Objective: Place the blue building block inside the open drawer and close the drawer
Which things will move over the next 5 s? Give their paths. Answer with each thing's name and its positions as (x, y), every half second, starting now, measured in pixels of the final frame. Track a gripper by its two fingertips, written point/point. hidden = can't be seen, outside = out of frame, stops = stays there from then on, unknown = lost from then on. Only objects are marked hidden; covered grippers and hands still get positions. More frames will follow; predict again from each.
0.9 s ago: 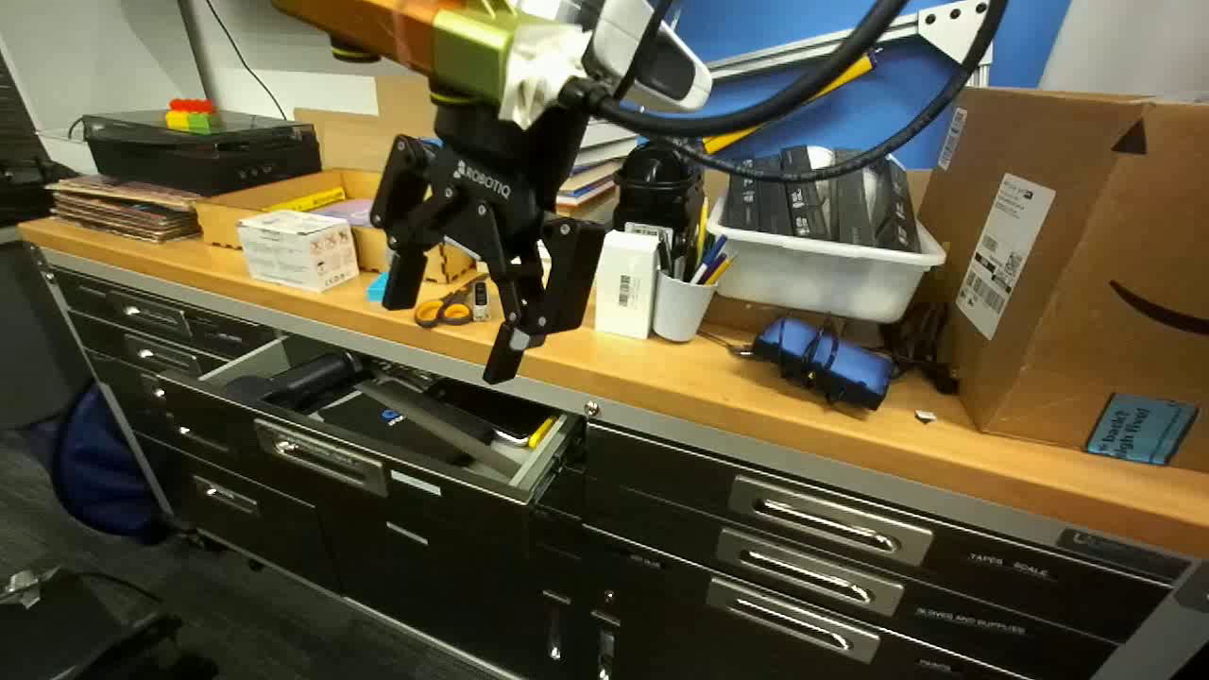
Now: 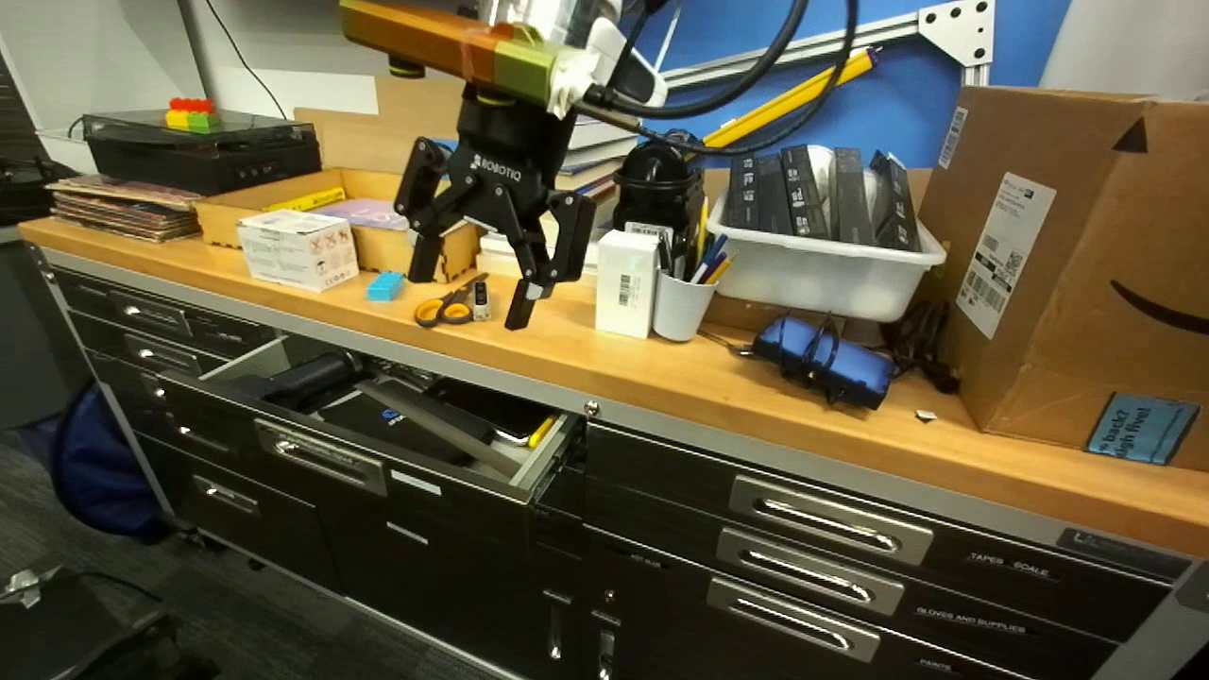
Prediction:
blue building block: (385, 287) (385, 287) (385, 287) (385, 287) (385, 287) (389, 292) (399, 309) (410, 338) (430, 384) (463, 425) (463, 425)
gripper: (513, 331)/(423, 289) (503, 292)/(432, 275) (464, 276)/(402, 266) (422, 272)/(361, 271) (418, 275)/(362, 278) (411, 288)/(386, 289) (400, 305)/(373, 304) (440, 346)/(415, 344) (442, 366)/(407, 360) (454, 341)/(388, 329) (421, 428)/(348, 399)

